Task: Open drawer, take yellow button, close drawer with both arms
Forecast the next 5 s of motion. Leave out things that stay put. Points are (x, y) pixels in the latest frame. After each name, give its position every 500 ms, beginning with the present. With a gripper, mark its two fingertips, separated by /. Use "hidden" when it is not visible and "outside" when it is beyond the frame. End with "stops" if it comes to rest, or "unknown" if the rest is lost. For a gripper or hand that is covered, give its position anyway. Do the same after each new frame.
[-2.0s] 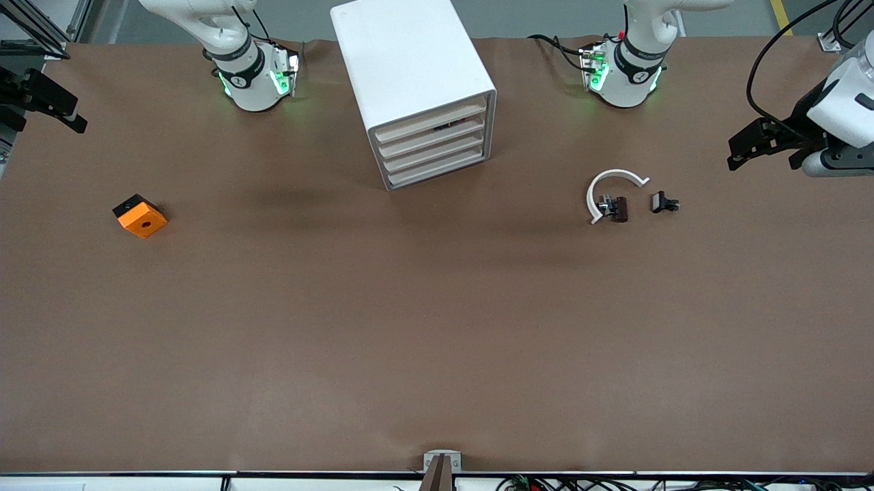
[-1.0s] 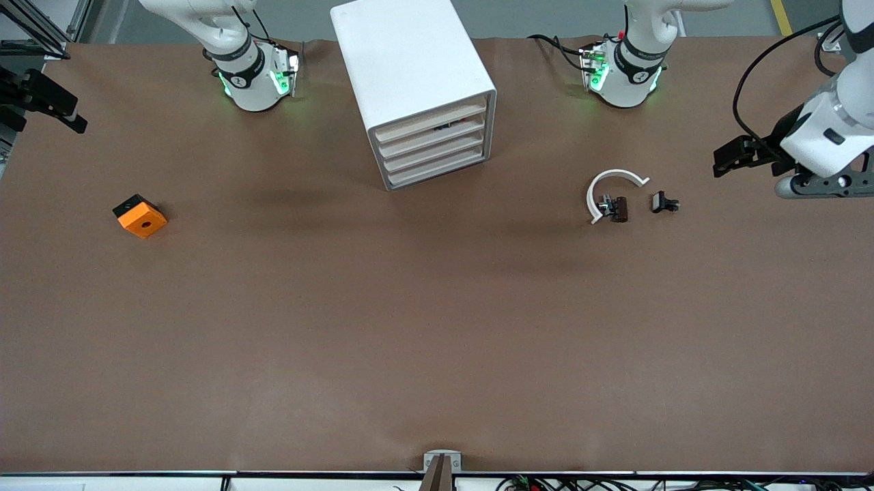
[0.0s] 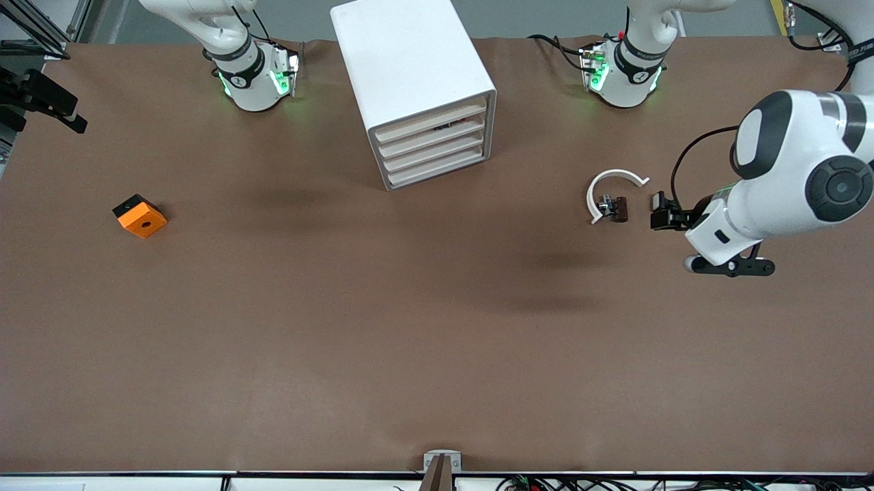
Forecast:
robot's left gripper: (656, 226)/(702, 227) (625, 237)/(668, 235) (599, 239)/(640, 230) (570, 241)/(604, 220) (540, 248)/(562, 216) (513, 215)/(531, 181) (500, 192)/(516, 159) (494, 179)/(503, 151) (481, 162)/(487, 137) (480, 141)/(483, 121) (479, 123)/(481, 110)

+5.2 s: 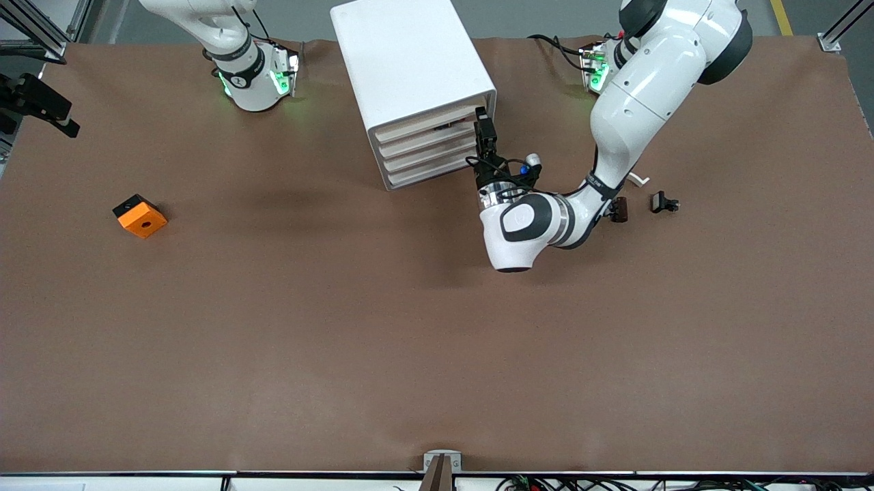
white drawer: (429, 117) (429, 117) (429, 117) (429, 117) (430, 119) (432, 124) (434, 128) (436, 133) (438, 137) (440, 141) (442, 143)
yellow button with black body: hidden hidden hidden hidden hidden (452, 104) (454, 107) (458, 112) (463, 123) (468, 131) (470, 135)
robot's left gripper: (478, 120)/(479, 107) (474, 109)/(475, 98) (475, 102)/(475, 97) (474, 102)/(474, 98) (474, 103)/(474, 99) (477, 110)/(477, 107) (479, 116)/(479, 112) (485, 126)/(485, 122) (491, 138)/(491, 135) (496, 145)/(497, 142) (500, 150)/(501, 146)
robot's right gripper: (15, 129)/(75, 133) (17, 131)/(76, 134) (29, 149)/(86, 153) (60, 194)/(113, 197) (59, 200)/(112, 205) (58, 204)/(111, 210) (109, 197)/(155, 219) (212, 174)/(247, 207) (282, 143)/(309, 182) (368, 97)/(387, 137) (410, 101)/(426, 139)

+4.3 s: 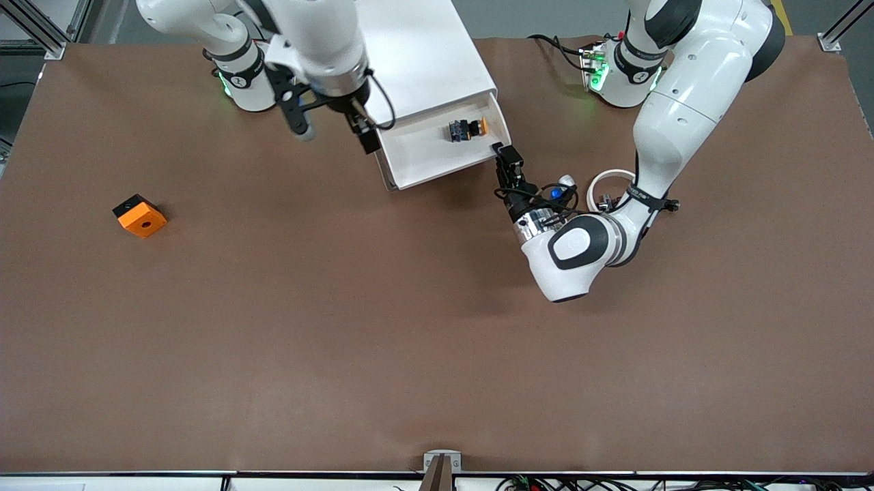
yellow button with black body: (467, 130) (469, 133) (471, 137) (473, 140) (474, 140) (477, 141) (460, 146) (414, 157) (286, 219) (211, 267) (172, 280)
robot's left gripper: (494, 143)/(495, 140) (499, 148)/(500, 145) (502, 152)/(503, 148) (504, 155)/(507, 146) (506, 164)/(513, 142) (507, 166)/(515, 143) (512, 172)/(526, 146) (522, 187)/(545, 159) (516, 207)/(543, 179) (517, 235)/(547, 208) (513, 253)/(544, 226)
robot's right gripper: (345, 107)/(366, 148) (395, 92)/(412, 132) (433, 116)/(448, 155) (453, 121)/(469, 157) (455, 124)/(472, 158) (461, 138)/(470, 154) (465, 149)/(478, 162) (400, 169)/(420, 177) (269, 228)/(290, 232) (196, 282)/(215, 284) (157, 292)/(175, 293)

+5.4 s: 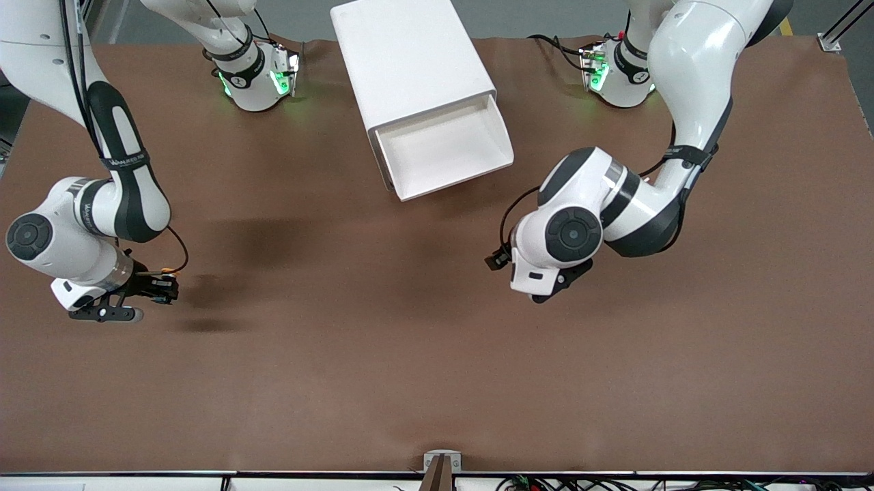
white drawer: (444, 146) (444, 146) (444, 146) (444, 146) (442, 143) (439, 137) (434, 128) (430, 120) stops
robot's left gripper: (496, 254)/(530, 230) (469, 247)/(505, 226) (440, 236)/(478, 218) (424, 227)/(462, 212) (412, 211)/(450, 198) (404, 199)/(441, 186) (402, 182)/(438, 168) (397, 170)/(431, 154) (393, 163)/(426, 144) (391, 155)/(423, 134) (391, 155)/(423, 134)
robot's right gripper: (155, 294)/(171, 295) (152, 290)/(169, 291) (150, 289)/(166, 290) (138, 293)/(172, 294) (115, 292)/(155, 293) (85, 279)/(135, 277) (57, 268)/(111, 266) (46, 254)/(102, 252) (32, 196)/(87, 195) (11, 172)/(68, 172) (27, 155)/(82, 154)

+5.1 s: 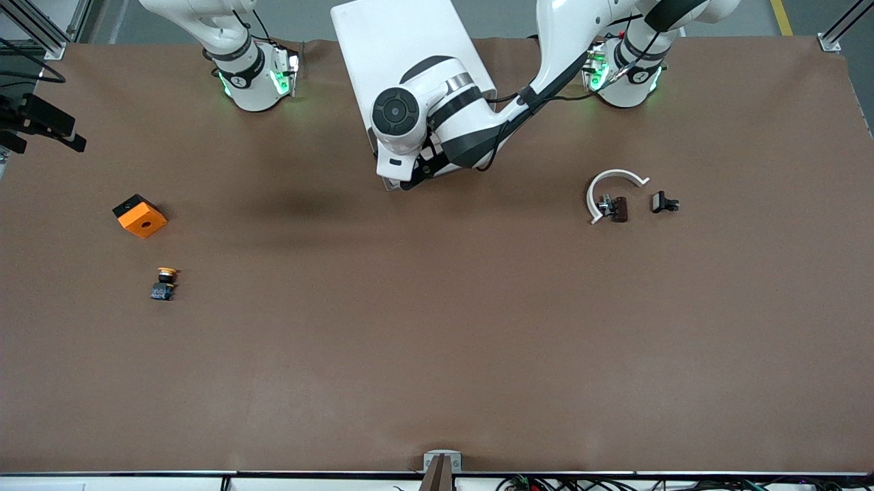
robot's left gripper: (392, 157)/(423, 136) (416, 196)/(446, 172) (450, 212)/(487, 195) (507, 212)/(549, 201) (589, 199)/(635, 195) (633, 178)/(681, 178) (662, 165)/(711, 166) (667, 157)/(716, 158) (699, 138)/(750, 138) (724, 127)/(774, 127) (712, 138)/(763, 140)

